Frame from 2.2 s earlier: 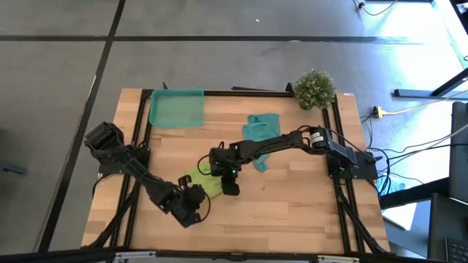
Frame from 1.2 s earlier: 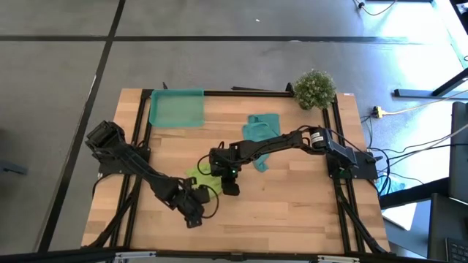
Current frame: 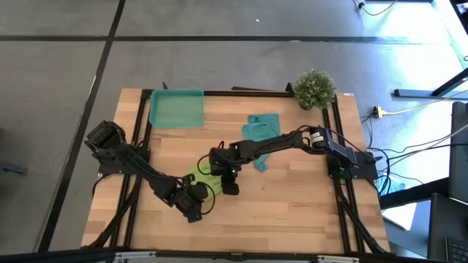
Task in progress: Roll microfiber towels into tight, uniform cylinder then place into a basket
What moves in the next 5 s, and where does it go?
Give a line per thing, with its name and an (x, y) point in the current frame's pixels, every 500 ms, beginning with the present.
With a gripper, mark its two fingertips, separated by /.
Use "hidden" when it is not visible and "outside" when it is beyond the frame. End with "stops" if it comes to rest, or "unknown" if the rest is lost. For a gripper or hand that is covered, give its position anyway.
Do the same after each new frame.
lime green microfiber towel: (205, 180) (205, 180) (208, 180) (210, 178) (211, 175) (214, 172) (215, 171) stops
robot's left gripper: (204, 197)/(204, 201) (202, 197)/(202, 199) (203, 204)/(203, 204) (198, 195)/(198, 195) (198, 186)/(198, 186) (201, 176)/(201, 176) (201, 176)/(201, 176) (201, 178)/(201, 178) (201, 179)/(201, 179) (201, 179)/(201, 180) (198, 173)/(199, 176)
robot's right gripper: (222, 186)/(222, 185) (221, 186)/(221, 185) (221, 186)/(221, 186) (222, 186)/(222, 185) (223, 186)/(223, 186) (224, 189)/(224, 189) (225, 190)/(225, 190) (224, 178)/(224, 178) (224, 173)/(224, 173) stops

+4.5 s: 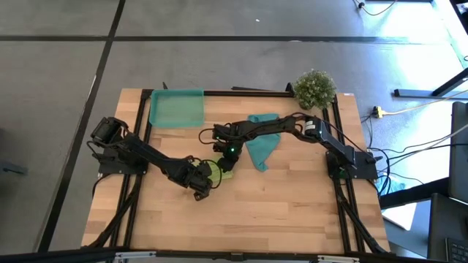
robot's right gripper: (224, 171)/(225, 171) (224, 170)/(224, 170) (224, 170)/(224, 170) (224, 170)/(224, 170) (222, 171)/(224, 169) (227, 163)/(227, 159) (219, 179)/(216, 174) (220, 174)/(218, 169) (221, 175)/(219, 170) (221, 174)/(220, 173) (224, 182)/(224, 182)

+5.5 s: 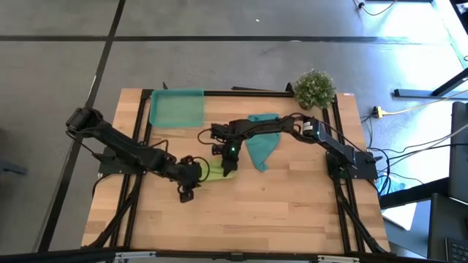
lime green microfiber towel: (215, 170) (217, 172) (220, 173) (220, 173) (220, 173) stops
robot's left gripper: (201, 183)/(201, 186) (204, 179)/(204, 183) (209, 181)/(209, 185) (208, 181)/(208, 185) (208, 180)/(208, 183) (207, 181)/(207, 182) (209, 182)/(209, 182) (213, 175)/(213, 175) (203, 182)/(203, 182) stops
robot's right gripper: (224, 176)/(224, 176) (226, 178)/(226, 178) (229, 181)/(229, 181) (229, 181)/(229, 181) (229, 181)/(229, 181) (228, 181)/(228, 181) (228, 181)/(228, 181) (228, 181)/(228, 181) (230, 181)/(230, 181) stops

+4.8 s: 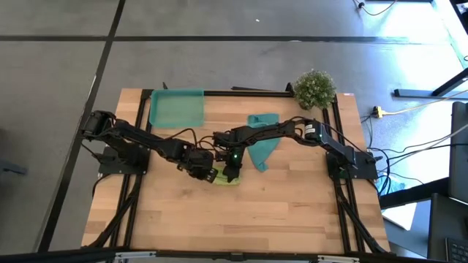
robot's left gripper: (206, 178)/(206, 178) (203, 194)/(203, 194) (202, 193)/(202, 193) (205, 189)/(205, 189) (205, 187)/(205, 187) stops
robot's right gripper: (231, 184)/(231, 184) (231, 187)/(231, 187) (229, 184)/(229, 184) (229, 182)/(229, 182) (229, 186)/(229, 186) (229, 186)/(229, 186) (227, 189)/(228, 187) (229, 177)/(231, 174) (233, 179)/(233, 175) (229, 182)/(228, 177) (230, 179)/(229, 175)

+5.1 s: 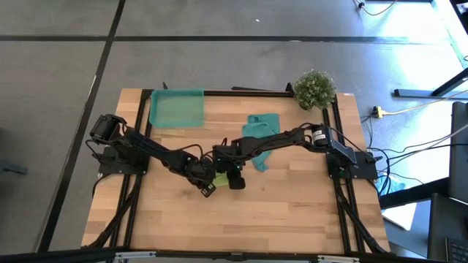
lime green microfiber towel: (220, 179) (219, 180) (218, 181) (218, 181) (214, 180) (211, 180) (210, 180) stops
robot's left gripper: (205, 184)/(205, 184) (205, 185)/(205, 185) (201, 185)/(201, 185) (201, 185)/(201, 185) (199, 183)/(199, 183) (191, 185)/(191, 185) (192, 183)/(192, 183) (193, 180)/(193, 183) (187, 180)/(188, 183) (175, 179)/(175, 183) (170, 180)/(170, 184)
robot's right gripper: (230, 179)/(229, 175) (228, 179)/(227, 174) (229, 179)/(228, 174) (229, 178)/(228, 174) (228, 178)/(227, 173) (226, 178)/(225, 173) (227, 178)/(226, 174) (226, 178)/(226, 174) (226, 178)/(226, 174) (224, 180)/(223, 176) (219, 181)/(218, 177)

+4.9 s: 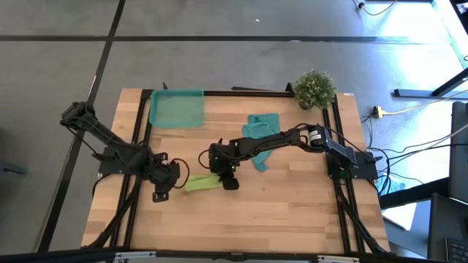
lime green microfiber towel: (205, 182) (213, 175) (214, 175) (212, 177) (215, 179) (227, 178) (233, 178) (238, 177) (244, 177) stops
robot's left gripper: (170, 181)/(170, 185) (180, 181)/(180, 185) (185, 182)/(185, 186) (185, 182)/(185, 186) (185, 181)/(185, 186) (190, 178)/(190, 183) (191, 177)/(191, 181) (191, 177)/(191, 181) (193, 176)/(193, 180) (193, 170)/(194, 174) (194, 168)/(195, 177)
robot's right gripper: (220, 181)/(218, 177) (231, 177)/(231, 173) (230, 179)/(230, 175) (227, 181)/(227, 177) (234, 183)/(234, 180) (245, 181)/(246, 177) (260, 175)/(260, 171) (259, 181)/(259, 177) stops

